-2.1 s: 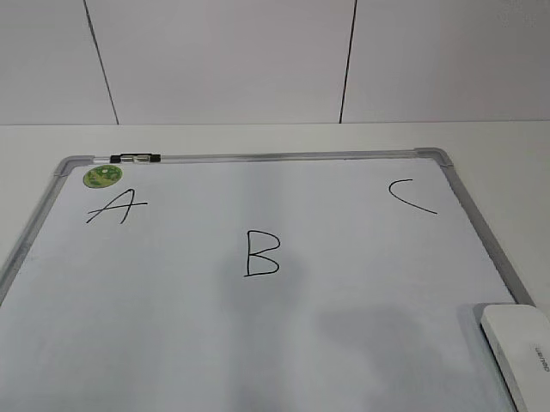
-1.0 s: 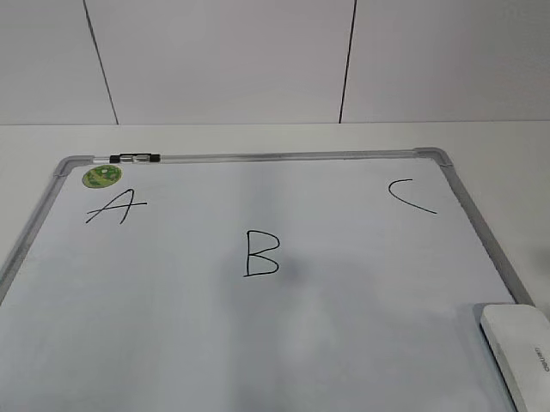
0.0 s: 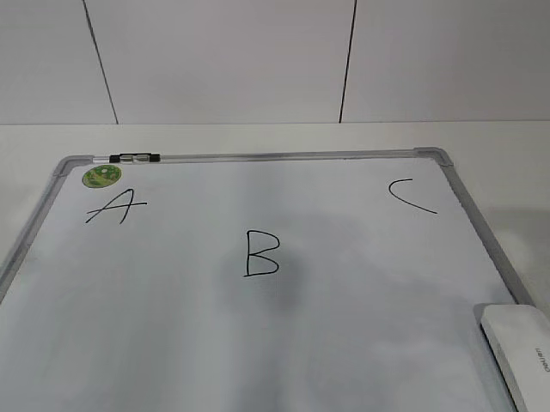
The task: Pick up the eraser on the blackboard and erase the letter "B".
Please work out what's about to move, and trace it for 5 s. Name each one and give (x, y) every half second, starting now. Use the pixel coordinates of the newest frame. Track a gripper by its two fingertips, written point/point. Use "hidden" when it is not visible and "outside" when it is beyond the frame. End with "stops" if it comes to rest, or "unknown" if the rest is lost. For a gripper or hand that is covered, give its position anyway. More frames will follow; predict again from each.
robot's left gripper: outside outside outside (2, 257)/(21, 256) outside/(19, 255) outside/(17, 260) (4, 269)/(19, 269) (14, 269)/(16, 269) stops
robot's right gripper: outside outside outside outside outside outside outside outside outside (548, 374)/outside (534, 360)/outside

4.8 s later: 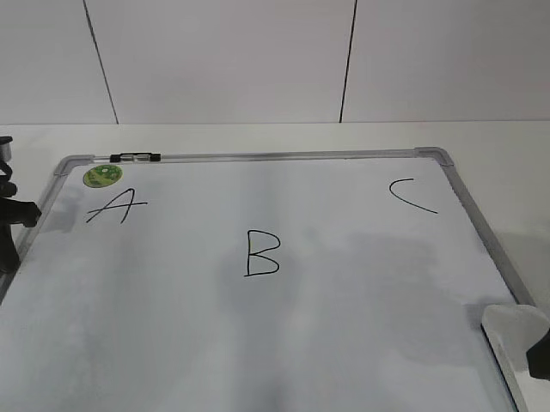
white eraser: (526, 359) (526, 359) (526, 359) (526, 359) (526, 359) (528, 362) (532, 357) (530, 332) (524, 269) (467, 250) (396, 249)
robot's right gripper: (536, 373)/outside (535, 358)/outside (526, 361)/outside (513, 384)/outside (502, 380)/outside (507, 390)/outside (516, 396)/outside (508, 355)/outside (499, 276)/outside (411, 238)/(462, 230) (303, 217)/(347, 207)

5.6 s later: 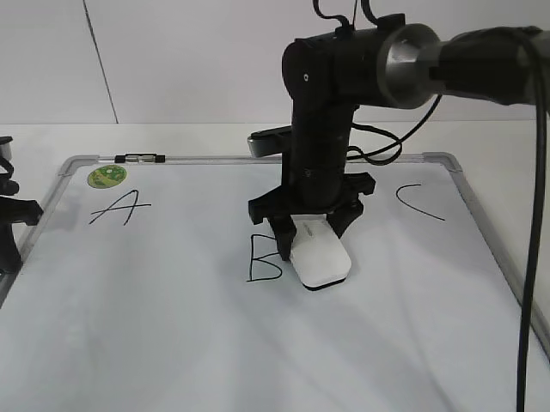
white eraser: (316, 247) (281, 266) (257, 277) (258, 275) (256, 277) (243, 288) (213, 317) (246, 287) (278, 257) (238, 291) (274, 255)
robot's right gripper: (283, 257)/(325, 244) (271, 264)/(312, 250) (208, 301)/(253, 280) (270, 254)/(312, 241) (296, 239)/(337, 229) (200, 306)/(246, 284) (181, 327)/(227, 299) (298, 238)/(337, 223) (250, 266)/(292, 250) (188, 319)/(234, 292) (283, 245)/(324, 233)

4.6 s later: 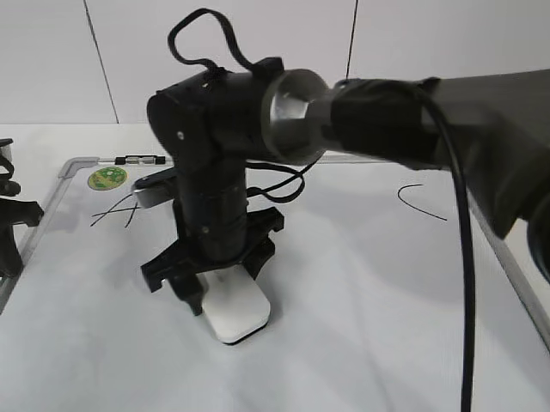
white eraser: (229, 298) (286, 244) (322, 189) (423, 190) (485, 206) (491, 218) (497, 230) (499, 240) (501, 249) (498, 253) (495, 255)
robot's right gripper: (196, 311)/(241, 286) (287, 241)/(328, 230) (279, 187)/(322, 177) (385, 190)/(435, 182) (477, 219)/(534, 215) (463, 235)/(516, 229) (462, 232)/(511, 234) (469, 251)/(517, 250) (464, 255)/(511, 253) (472, 255)/(519, 252) (471, 255)/(517, 252)

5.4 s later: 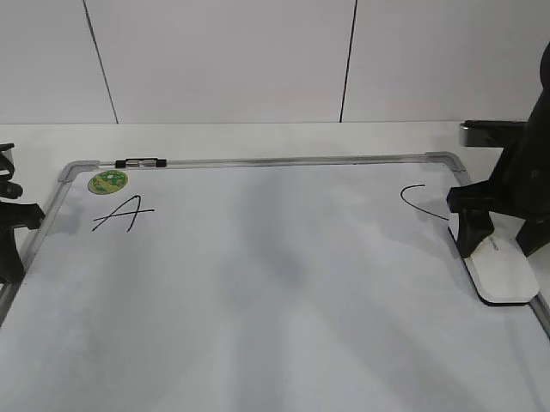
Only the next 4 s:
robot's left gripper: (21, 280)/(24, 280) (21, 281)/(23, 280) (17, 282)/(28, 280) outside/(19, 245) outside outside outside outside outside
robot's right gripper: (464, 254)/(515, 253) (473, 230)/(526, 227) (475, 198)/(527, 195) (485, 168)/(540, 167) outside outside outside outside outside

